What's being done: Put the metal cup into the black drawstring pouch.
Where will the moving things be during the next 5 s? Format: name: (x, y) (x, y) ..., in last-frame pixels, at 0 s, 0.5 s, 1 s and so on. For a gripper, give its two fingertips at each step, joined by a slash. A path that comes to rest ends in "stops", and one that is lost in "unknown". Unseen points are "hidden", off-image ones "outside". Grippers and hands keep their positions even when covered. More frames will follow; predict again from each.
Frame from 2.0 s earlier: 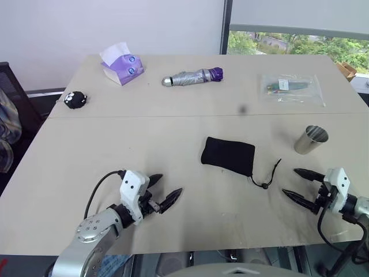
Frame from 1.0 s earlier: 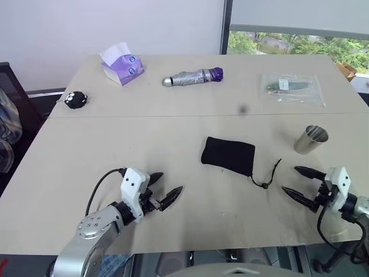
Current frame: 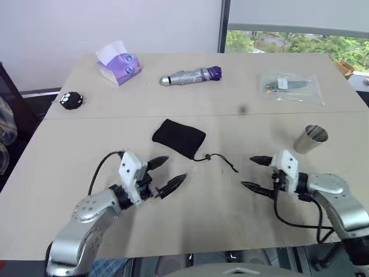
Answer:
black drawstring pouch: (179, 138) (179, 138) (179, 138) (179, 138) (181, 138) (180, 135) (178, 130) (186, 125) (194, 121) (188, 123) (182, 129)
metal cup: (311, 140) (311, 140) (311, 140) (311, 140) (311, 140) (311, 140) (311, 140) (311, 140) (311, 140) (276, 110) (270, 121)
left gripper: (170, 156)/(187, 174) (178, 145)/(197, 156) (181, 142)/(189, 145) (190, 135)/(198, 139) (189, 137)/(207, 146) (187, 138)/(201, 145) (184, 133)/(190, 135) (190, 126)/(193, 128) (197, 120)/(199, 122) (191, 123)/(193, 125) (175, 129)/(190, 148)
right gripper: (249, 158)/(240, 182) (265, 161)/(254, 184) (273, 160)/(261, 184) (282, 151)/(267, 172) (285, 154)/(269, 175) (291, 149)/(273, 170) (298, 137)/(279, 159) (306, 133)/(292, 148) (305, 143)/(301, 145) (267, 112)/(264, 114) (262, 124)/(259, 126)

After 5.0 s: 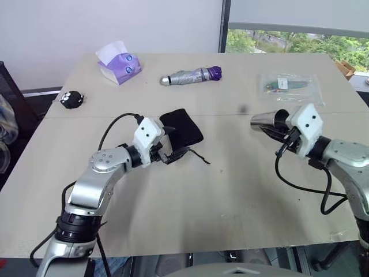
black drawstring pouch: (182, 129) (183, 128) (182, 127) (181, 125) (181, 125) (181, 125) (181, 124) (182, 122) (188, 121) (191, 130) (191, 130)
metal cup: (270, 121) (253, 134) (248, 139) (249, 140) (247, 140) (250, 142) (250, 142) (248, 140) (236, 137) (232, 134) (233, 134)
left gripper: (175, 129)/(190, 148) (171, 132)/(186, 150) (173, 128)/(186, 144) (178, 134)/(180, 136) (180, 125)/(186, 136) (180, 128)/(186, 142) (180, 131)/(184, 142) (182, 133)/(184, 135) (188, 127)/(192, 130) (186, 129)/(199, 137) (198, 121)/(208, 144)
right gripper: (262, 124)/(259, 126) (246, 138)/(243, 140) (241, 141)/(237, 144) (242, 142)/(238, 144) (240, 142)/(236, 144) (242, 144)/(239, 146) (243, 143)/(239, 145) (240, 142)/(237, 144) (229, 139)/(225, 141) (225, 136)/(221, 138) (225, 136)/(221, 138)

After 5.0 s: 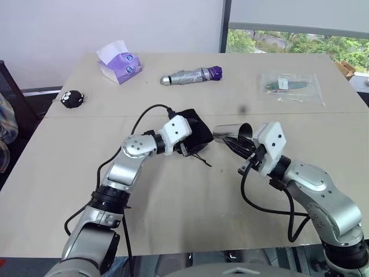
black drawstring pouch: (191, 130) (191, 129) (189, 126) (178, 121) (172, 120) (172, 119) (173, 119) (173, 117) (170, 115) (181, 110) (194, 106)
metal cup: (233, 134) (233, 135) (234, 137) (232, 137) (230, 138) (230, 140) (230, 140) (230, 141) (230, 140) (223, 125) (215, 106)
left gripper: (198, 121)/(208, 144) (194, 118)/(205, 142) (195, 114)/(202, 137) (177, 112)/(188, 133) (159, 113)/(174, 134) (157, 110)/(173, 130) (165, 107)/(177, 127) (166, 109)/(175, 123) (165, 116)/(171, 120) (180, 111)/(183, 113) (200, 106)/(201, 109)
right gripper: (225, 136)/(221, 138) (225, 137)/(222, 139) (226, 139)/(223, 141) (225, 139)/(222, 141) (223, 141)/(220, 143) (223, 142)/(219, 145) (223, 143)/(220, 145) (223, 143)/(220, 145) (223, 143)/(220, 145) (215, 127)/(211, 129) (205, 108)/(202, 110)

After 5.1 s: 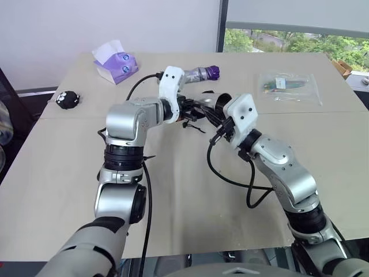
black drawstring pouch: (197, 106) (206, 101) (212, 95) (210, 111) (209, 121) (214, 108) (213, 105) (216, 108) (218, 114) (209, 114) (207, 112)
metal cup: (214, 103) (219, 98) (221, 95) (220, 110) (220, 120) (223, 113) (221, 110) (220, 108) hidden hidden hidden
left gripper: (204, 105)/(205, 108) (210, 98)/(211, 101) (212, 91)/(213, 94) (218, 98)/(219, 101) (222, 102)/(224, 105) (224, 95)/(225, 98) (220, 90)/(221, 93) (218, 90)/(219, 93) (220, 86)/(221, 89) (225, 72)/(228, 74) (228, 64)/(232, 67)
right gripper: (204, 104)/(200, 106) (211, 99)/(207, 101) (214, 95)/(211, 97) (216, 107)/(213, 119) (220, 118)/(214, 138) (229, 128)/(212, 143) (226, 130)/(214, 136) (245, 96)/(242, 98) (257, 48)/(253, 50) (241, 37)/(237, 39) (234, 21)/(231, 23)

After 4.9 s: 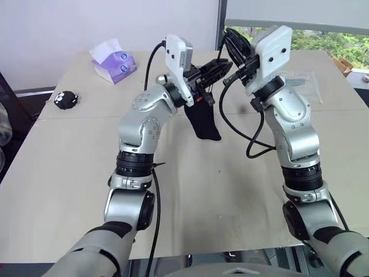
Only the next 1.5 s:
black drawstring pouch: (202, 114) (221, 107) (225, 115) (235, 123)
left gripper: (229, 60)/(233, 63) (223, 77)/(228, 82) (207, 88)/(221, 103) (186, 112)/(197, 126)
right gripper: (228, 28)/(225, 31) (257, 0)/(253, 0) (264, 13)/(259, 14) (226, 63)/(220, 72)

